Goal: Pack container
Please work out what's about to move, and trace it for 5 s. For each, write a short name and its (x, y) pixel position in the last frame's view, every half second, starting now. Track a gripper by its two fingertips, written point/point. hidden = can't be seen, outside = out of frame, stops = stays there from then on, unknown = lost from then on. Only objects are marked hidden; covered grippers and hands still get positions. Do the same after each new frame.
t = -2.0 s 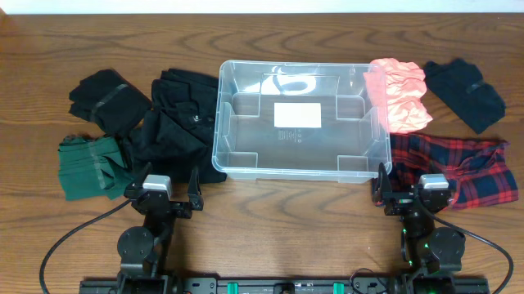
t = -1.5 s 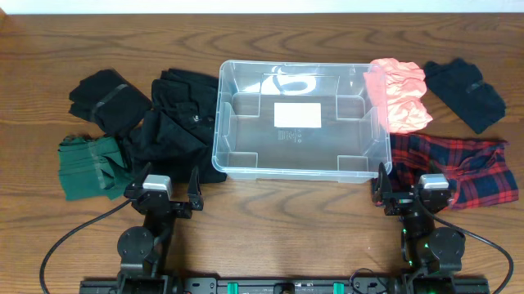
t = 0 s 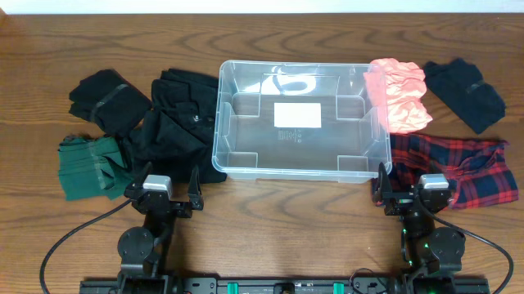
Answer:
large black garment: (178, 131) (178, 131) (178, 131) (178, 131) (178, 131) (178, 131) (178, 131) (178, 130) (159, 102) (170, 73) (221, 70)
robot's left gripper: (152, 162)/(195, 167) (132, 150)/(181, 153) (125, 117)/(172, 120) (124, 101)/(166, 105) (126, 115)/(164, 120) (145, 130)/(179, 133) (159, 133)/(167, 134) (161, 136)/(163, 135) (138, 105)/(140, 105) (134, 77)/(137, 77) (203, 77)/(205, 76)

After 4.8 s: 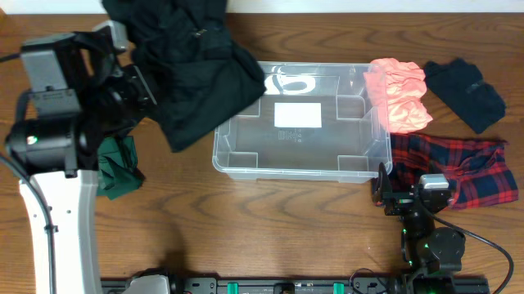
large black garment: (192, 61) (264, 82) (287, 99) (282, 105) (281, 110) (272, 114) (272, 118) (272, 122) stops
robot's left gripper: (169, 72)/(171, 71) (244, 91)/(246, 91) (267, 107)/(269, 106) (264, 111)/(266, 111) (264, 120)/(266, 120) (255, 126)/(257, 126) (252, 126)/(254, 126) (256, 128)/(258, 128) (242, 129)/(270, 131) (247, 104)/(250, 104) (253, 119)/(253, 119)

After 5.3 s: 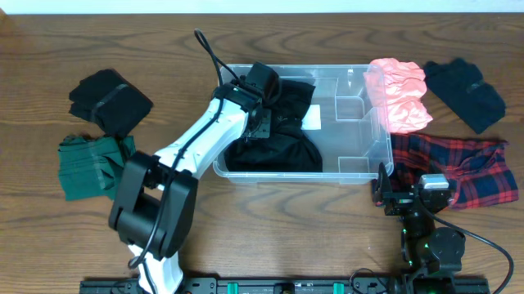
robot's left gripper: (250, 129)/(251, 129) (249, 115)/(250, 116) (163, 102)/(203, 99) (98, 127)/(142, 113) (96, 172)/(132, 151) (97, 168)/(133, 148) (101, 163)/(136, 145) (102, 162)/(137, 145) (103, 162)/(138, 145) (107, 167)/(143, 153) (109, 165)/(141, 152)

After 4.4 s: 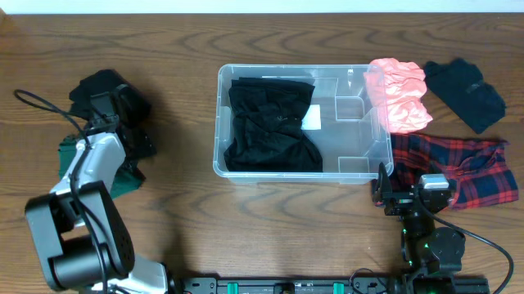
folded green garment: (97, 167) (99, 165) (101, 164) (103, 165) (113, 156) (142, 121) (276, 61) (348, 105) (348, 103) (338, 121) (336, 125)
robot's left gripper: (105, 164)/(141, 149) (108, 166)/(142, 152) (112, 165)/(133, 157) (118, 161)/(120, 160) (120, 149)/(123, 148) (156, 117)/(158, 116) (275, 90)/(277, 91) (335, 116)/(336, 118) (338, 114)/(339, 116) (324, 98)/(340, 124) (319, 86)/(341, 114)

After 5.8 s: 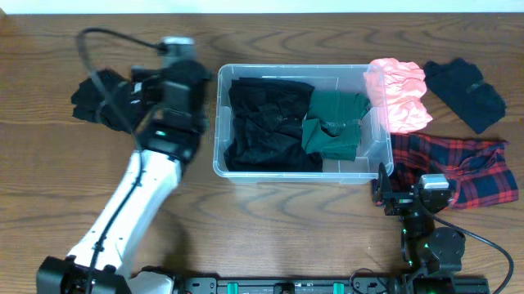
small taped black garment: (113, 101) (113, 101) (113, 101) (114, 101) (115, 101) (115, 101) (117, 100) (143, 78) (237, 72) (321, 109) (336, 122)
robot's left gripper: (128, 69)/(167, 68) (92, 119)/(117, 102) (104, 128)/(126, 109) (102, 129)/(123, 110) (113, 129)/(128, 107) (116, 127)/(128, 108) (123, 116)/(124, 115) (130, 94)/(131, 93) (230, 91)/(232, 93) (293, 125)/(293, 128) (306, 132)/(307, 135)

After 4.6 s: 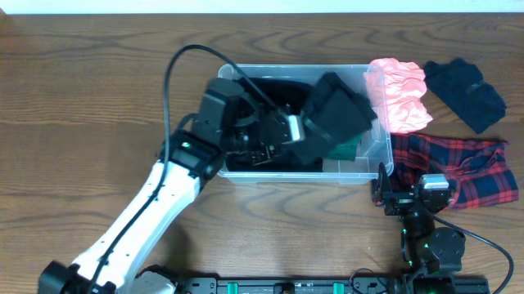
small taped black garment: (333, 117) (337, 123) (339, 133) (341, 143) (341, 148) stops
robot's left gripper: (299, 129)/(300, 132) (305, 131)/(305, 134) (313, 146)/(313, 148) (312, 151)/(313, 154) (317, 135)/(319, 167) (324, 112)/(330, 133) (312, 125)/(313, 126) (321, 125)/(322, 126) (328, 135)/(328, 135) (321, 136)/(322, 137) (331, 113)/(332, 113)

